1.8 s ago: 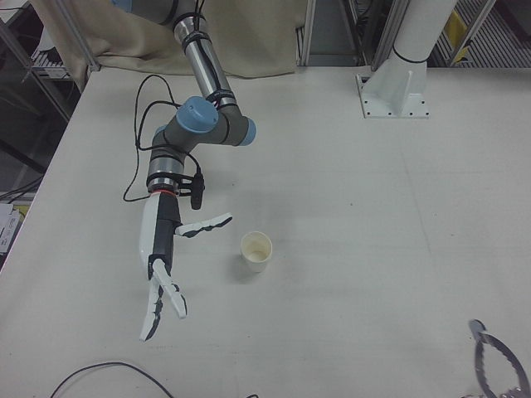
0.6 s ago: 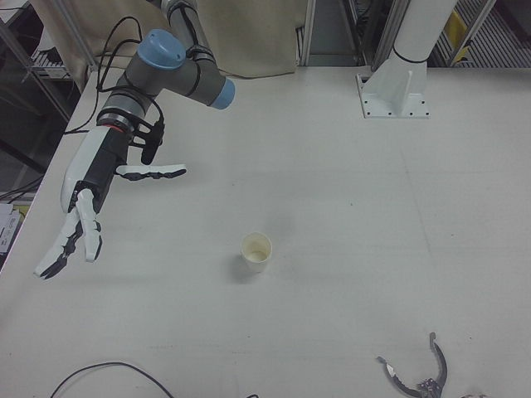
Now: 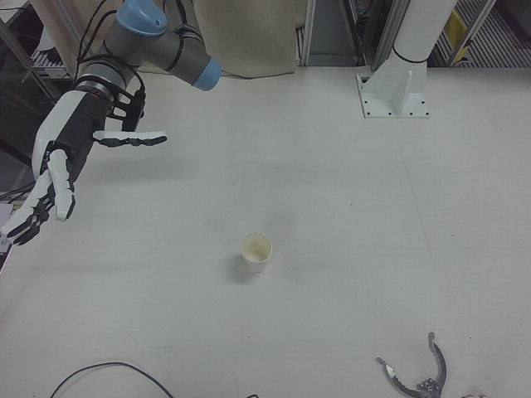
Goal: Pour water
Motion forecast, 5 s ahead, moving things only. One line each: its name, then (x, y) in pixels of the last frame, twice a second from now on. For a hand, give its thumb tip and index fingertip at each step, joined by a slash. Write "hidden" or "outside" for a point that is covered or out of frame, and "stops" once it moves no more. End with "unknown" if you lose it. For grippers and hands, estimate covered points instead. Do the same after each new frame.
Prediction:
left robot hand: (165, 137)/(62, 219) (180, 125)/(86, 207) (191, 120)/(105, 201) (196, 122)/(115, 204) (201, 125)/(125, 208) (205, 128)/(132, 211) (207, 130)/(136, 215) (210, 134)/(140, 220) (212, 140)/(142, 230) stops

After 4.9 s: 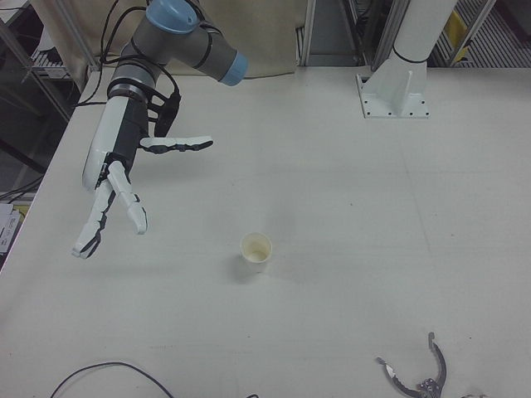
left robot hand: (212, 141)/(141, 232) (212, 141)/(143, 233) (213, 142)/(145, 233) (223, 163)/(162, 250) (237, 193)/(187, 274) (251, 212)/(209, 288) (265, 216)/(229, 287) (278, 219)/(247, 286) (281, 221)/(255, 282) (283, 223)/(263, 278) (281, 229)/(263, 273)

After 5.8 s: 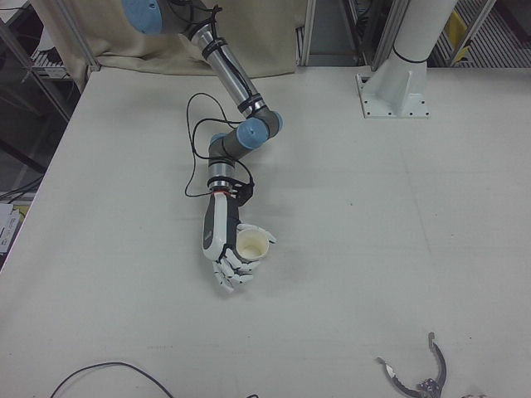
white paper cup: (252, 249) (249, 248) (245, 247) (242, 246) (285, 223) (327, 199) (366, 183) (401, 175) (436, 166) (419, 169) (384, 176)
beige paper cup: hidden hidden hidden hidden hidden hidden (476, 200) (463, 193) (450, 186) hidden hidden
left robot hand: (275, 241)/(259, 263) (272, 242)/(257, 264) (269, 242)/(254, 265) (266, 243)/(253, 266) (303, 221)/(296, 245) (340, 200)/(339, 225) (379, 184)/(384, 207) (421, 173)/(432, 190) (462, 162)/(480, 173) (444, 159)/(460, 175) (405, 159)/(415, 184)
right robot hand: outside outside outside outside outside outside (469, 187)/(459, 202) (455, 181)/(446, 196) (441, 176)/(432, 189) outside outside

